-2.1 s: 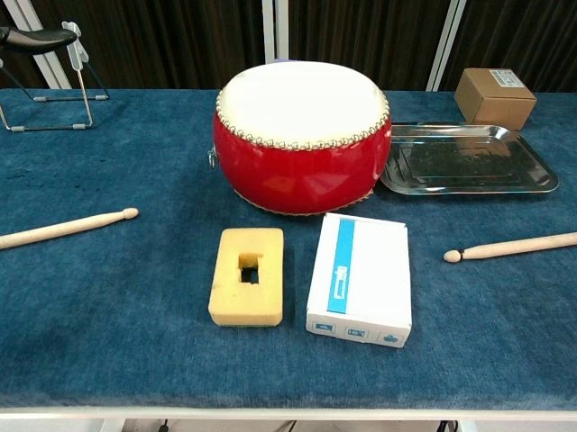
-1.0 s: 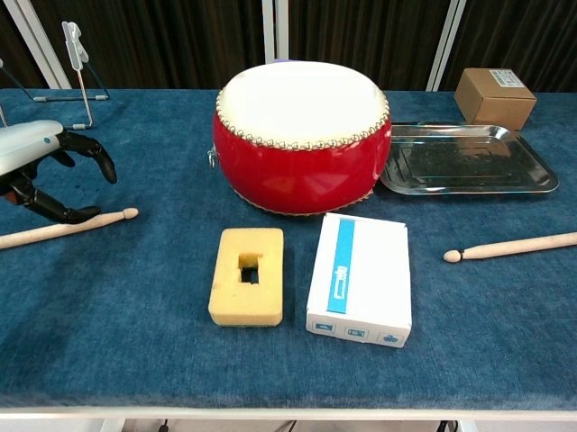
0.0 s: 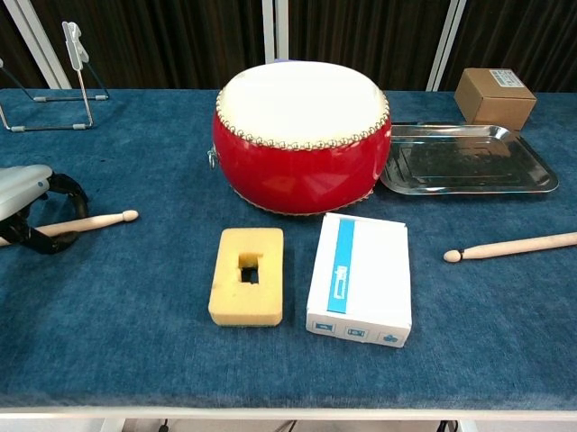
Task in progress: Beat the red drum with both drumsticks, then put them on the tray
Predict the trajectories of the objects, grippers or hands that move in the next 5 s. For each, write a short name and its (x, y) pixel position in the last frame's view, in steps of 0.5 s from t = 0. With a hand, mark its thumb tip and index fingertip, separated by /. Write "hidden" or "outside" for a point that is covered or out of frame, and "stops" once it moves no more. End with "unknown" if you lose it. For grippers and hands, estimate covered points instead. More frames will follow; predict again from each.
plain wooden drumstick: (56, 229) (52, 188) (19, 169) (3, 206) (1, 259) (1, 264) hidden hidden hidden hidden hidden
left robot hand: (78, 236)/(83, 219) (69, 188)/(74, 171) (27, 144)/(29, 129) (0, 131)/(9, 123) outside outside outside outside (14, 190)/(0, 175) (11, 184)/(0, 167) (11, 162)/(0, 139)

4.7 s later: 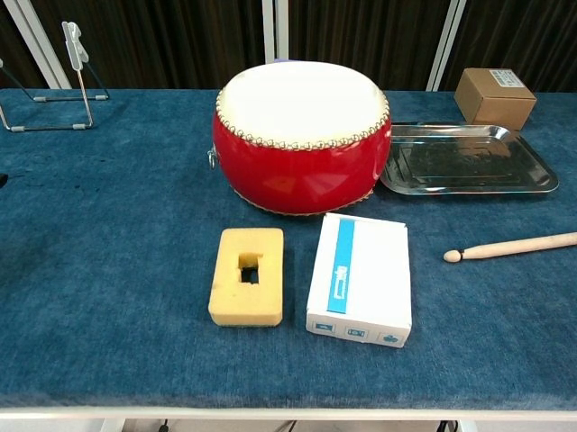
plain wooden drumstick: hidden (32, 96) (41, 89) (35, 92) (27, 87) (14, 70) (14, 72) (12, 77) (10, 80) (10, 81) (11, 85)
wooden drumstick with black ring: (523, 246) (523, 246) (523, 246) (523, 246) (527, 238) (534, 210) (525, 171) (521, 165) (524, 186) (522, 169) (509, 153)
left robot hand: (6, 177)/(0, 158) (14, 151)/(0, 127) (38, 136)/(11, 111) (28, 142)/(3, 119) (11, 143)/(0, 118) outside outside outside outside outside outside
right robot hand: outside (575, 229)/(567, 184) (527, 253)/(503, 217) (505, 261)/(486, 239) (499, 253)/(489, 236) (514, 208)/(508, 183) (527, 149)/(518, 136) (532, 119)/(521, 109) (500, 148)/(488, 139) (447, 183)/(456, 180) (445, 201)/(443, 184)

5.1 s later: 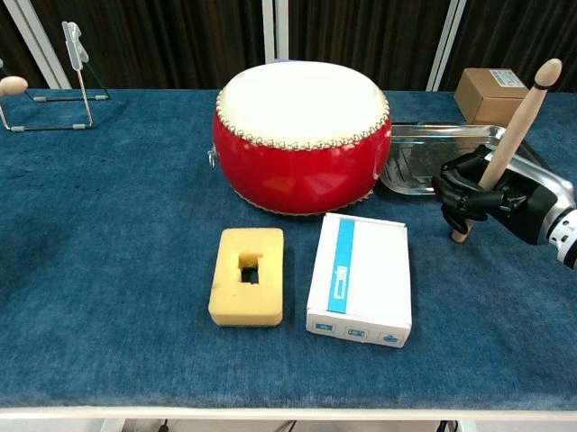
plain wooden drumstick: (12, 85) (26, 70) (60, 50) (109, 25) (148, 42) (169, 67) (167, 61) (180, 64) (194, 63) (198, 76) hidden
wooden drumstick with black ring: (507, 150) (489, 151) (483, 62) (430, 38) (414, 25) (412, 28) (411, 53) (412, 33) (409, 51) (440, 2) (530, 86)
left robot hand: outside (10, 115)/(0, 95) (76, 93)/(50, 77) (128, 69)/(99, 56) (158, 81)/(133, 68) (171, 101)/(149, 85) (164, 96)/(144, 78) (175, 101)/(155, 84) (187, 98)/(169, 82) (191, 104)/(170, 86) (90, 5)/(68, 0)
right robot hand: (445, 205)/(438, 185) (492, 192)/(471, 173) (501, 101)/(481, 85) (452, 71)/(438, 56) (438, 57)/(425, 42) (436, 58)/(424, 44) (436, 82)/(424, 67) (436, 65)/(424, 50) (433, 82)/(421, 67) (476, 33)/(463, 18) (561, 113)/(547, 99)

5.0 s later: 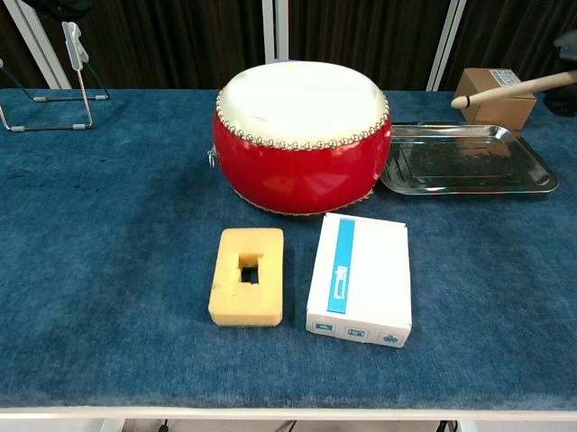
plain wooden drumstick: hidden hidden hidden (106, 13) (169, 10) (199, 12) (211, 9) (213, 10) (209, 4) (208, 6) (214, 6)
wooden drumstick with black ring: (530, 86) (471, 127) (468, 157) stops
left robot hand: (90, 5)/(68, 0) (87, 24)/(61, 7) (91, 34)/(65, 15) (120, 57)/(93, 37) (175, 55)/(151, 35) (197, 56)/(175, 35) (206, 52)/(184, 31) (206, 52)/(185, 31) (211, 50)/(189, 27) (203, 67)/(191, 33) (190, 73)/(180, 31)
right robot hand: (561, 113)/(547, 99) (494, 150)/(483, 139) (483, 157)/(470, 117) (470, 91)/(460, 62) (389, 14)/(377, 1) (307, 25)/(297, 6) (275, 31)/(287, 13) (265, 26)/(278, 11) (259, 20)/(273, 7) (261, 22)/(274, 8) (274, 23)/(287, 9)

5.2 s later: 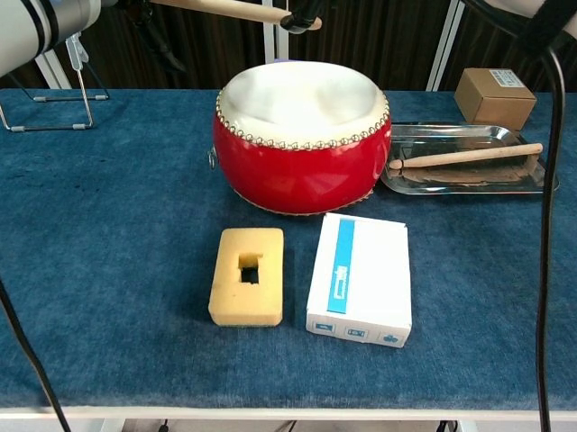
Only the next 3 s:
plain wooden drumstick: (218, 6) (319, 23) (459, 69) (506, 136) (489, 169) (479, 181) (479, 180)
left robot hand: (184, 71)/(173, 27) (117, 59)/(107, 8) (61, 57)/(59, 0) outside outside outside outside
right robot hand: (282, 23)/(296, 9) (396, 35)/(409, 21) (507, 43)/(518, 29) outside (558, 162)/(542, 139) (543, 166)/(521, 128) outside

